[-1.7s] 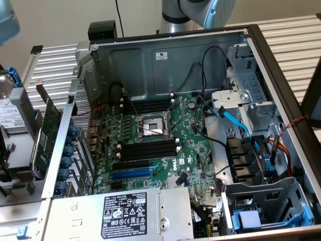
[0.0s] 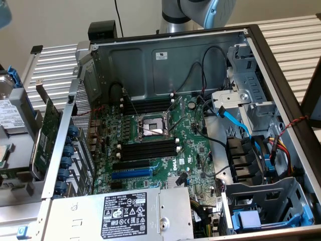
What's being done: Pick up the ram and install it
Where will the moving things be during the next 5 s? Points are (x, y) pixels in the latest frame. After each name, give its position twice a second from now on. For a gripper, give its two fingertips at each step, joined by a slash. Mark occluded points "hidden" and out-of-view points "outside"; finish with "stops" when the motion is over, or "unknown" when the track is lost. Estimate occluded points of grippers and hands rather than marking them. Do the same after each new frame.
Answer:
green RAM stick: (1, 171) (1, 169) (1, 166) (1, 162) (1, 154) (1, 145) (1, 134) (1, 124) (1, 115) (2, 105) (9, 100)
black two-finger gripper: outside outside outside outside outside outside outside outside outside (7, 106)/(9, 102) (16, 101)/(18, 97)

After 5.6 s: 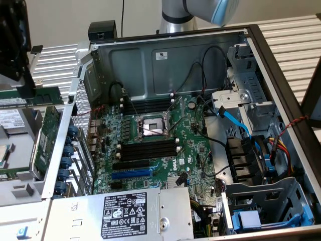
green RAM stick: (20, 97) (33, 95) (46, 93) (60, 91) (70, 87) (80, 82) (90, 78) (100, 73) (109, 67) (116, 63) (122, 59)
black two-finger gripper: (27, 98)/(29, 94) (41, 96)/(42, 92) (54, 93)/(56, 89) (68, 90)/(69, 86) (79, 86)/(80, 82) (89, 81)/(90, 77) (99, 76)/(100, 73) (110, 72)/(111, 68) (118, 66)/(119, 62) (125, 61)/(125, 58) (131, 58)/(131, 54)

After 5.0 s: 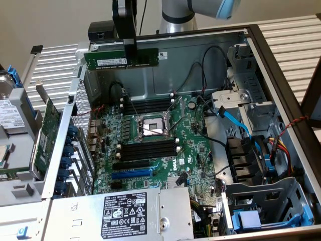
green RAM stick: (122, 59) (123, 60) (124, 62) (124, 66) (126, 71) (128, 75) (129, 78) (131, 81) (133, 84) (135, 87) (139, 87)
black two-finger gripper: (131, 58)/(131, 54) (132, 59)/(132, 55) (133, 61)/(133, 57) (133, 65)/(134, 62) (135, 70)/(135, 66) (136, 74)/(137, 71) (138, 77)/(138, 74) (140, 80)/(140, 77) (141, 83)/(142, 80) (143, 86)/(144, 82) (148, 86)/(148, 82)

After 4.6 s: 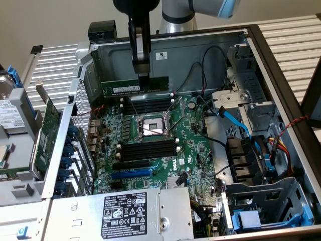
green RAM stick: (135, 87) (140, 87) (143, 88) (145, 89) (147, 94) (147, 97) (147, 100) (146, 103) (145, 105) (145, 107) (146, 108)
black two-finger gripper: (144, 86)/(144, 82) (149, 86)/(149, 82) (152, 87)/(152, 83) (155, 88)/(155, 85) (156, 93)/(156, 89) (156, 96)/(156, 92) (156, 99)/(156, 96) (155, 102)/(155, 99) (154, 104)/(154, 101) (154, 106)/(154, 103) (154, 108)/(154, 104)

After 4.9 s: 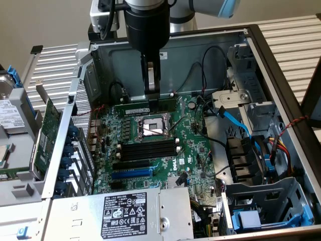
green RAM stick: (145, 108) (146, 110) (147, 113) (147, 116) (147, 120) (146, 124) (147, 127) (147, 130) (147, 131) stops
black two-finger gripper: (153, 107)/(153, 104) (154, 110)/(154, 106) (154, 112)/(154, 109) (154, 115)/(154, 112) (154, 119)/(154, 116) (154, 124)/(154, 120) (154, 127)/(154, 123) (154, 129)/(154, 126) (154, 130)/(154, 127) stops

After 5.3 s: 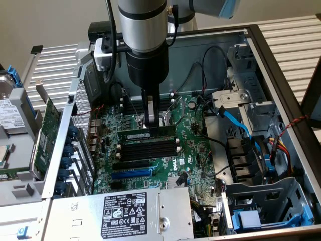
green RAM stick: (147, 134) (147, 135) (147, 137) (147, 139) (147, 140) (147, 140) (147, 141) stops
black two-finger gripper: (154, 133)/(154, 130) (154, 135)/(154, 131) (154, 137)/(154, 133) (154, 138)/(154, 135) (154, 139)/(154, 136) (154, 140)/(154, 136) (154, 141)/(154, 137) stops

